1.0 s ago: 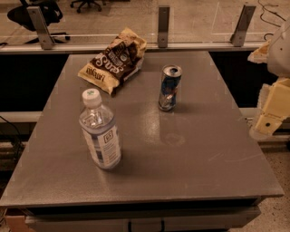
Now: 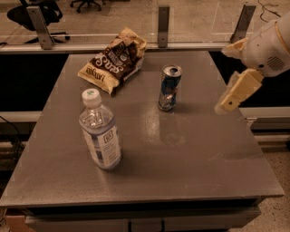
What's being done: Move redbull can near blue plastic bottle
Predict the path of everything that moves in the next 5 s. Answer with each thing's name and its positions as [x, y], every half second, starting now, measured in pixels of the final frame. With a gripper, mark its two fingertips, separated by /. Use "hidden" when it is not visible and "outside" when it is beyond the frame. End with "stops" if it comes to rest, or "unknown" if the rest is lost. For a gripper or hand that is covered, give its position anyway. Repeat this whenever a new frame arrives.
blue and silver Red Bull can: [169, 88] [169, 88] [169, 88] [169, 88] [169, 87] [169, 85] [173, 77] [170, 82] [166, 87] [153, 101] [145, 115]
robot gripper with yellow fingers: [218, 111]/[223, 51] [200, 105]/[204, 55] [182, 100]/[185, 58] [173, 99]/[175, 62] [164, 92]/[167, 71] [163, 87]/[166, 70] [168, 82]/[171, 61] [164, 87]/[167, 65] [161, 93]/[164, 70] [147, 109]/[150, 83] [140, 124]/[142, 96]

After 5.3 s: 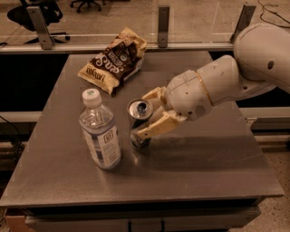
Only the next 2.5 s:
blue and silver Red Bull can: [140, 124] [139, 129] [138, 132] stops
robot gripper with yellow fingers: [135, 134]/[136, 105] [134, 140]/[135, 110] [133, 143]/[134, 113] [132, 147]/[133, 113] [150, 169]/[132, 94] [156, 167]/[136, 90]

